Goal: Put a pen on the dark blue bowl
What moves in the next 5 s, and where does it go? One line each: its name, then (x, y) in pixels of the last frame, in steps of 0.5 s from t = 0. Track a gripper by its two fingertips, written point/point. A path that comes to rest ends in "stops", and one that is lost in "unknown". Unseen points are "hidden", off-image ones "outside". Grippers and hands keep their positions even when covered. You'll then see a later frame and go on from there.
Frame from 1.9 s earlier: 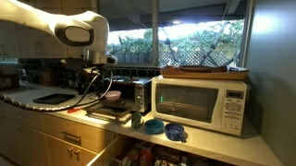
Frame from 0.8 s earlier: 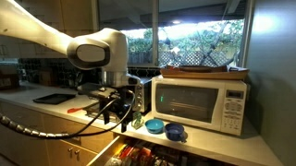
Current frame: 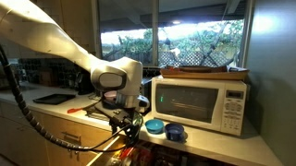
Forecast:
gripper: (128, 147)/(114, 137) (127, 154)/(111, 146) (127, 161)/(111, 152) (133, 161)/(117, 152) outside outside outside outside outside outside outside

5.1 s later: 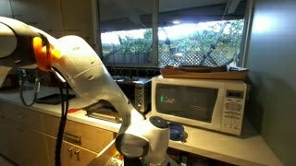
black pen: hidden hidden hidden hidden hidden hidden hidden hidden hidden (187, 148) (172, 130)
gripper: outside outside outside outside outside outside outside outside outside (185, 158)/(184, 155) (168, 132)/(167, 130)

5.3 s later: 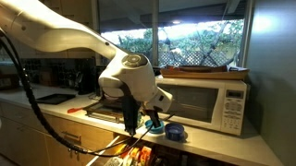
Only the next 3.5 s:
black pen: (163, 120) (158, 114) (157, 110) (162, 114) (168, 121) (174, 127) (176, 129) (178, 130)
gripper: (157, 125)/(156, 124) (147, 121)/(147, 119) (151, 113)/(150, 112) (156, 115)/(156, 113) (168, 122)/(169, 120) (173, 127)/(174, 125) (172, 127)/(172, 125) (174, 130)/(175, 122)

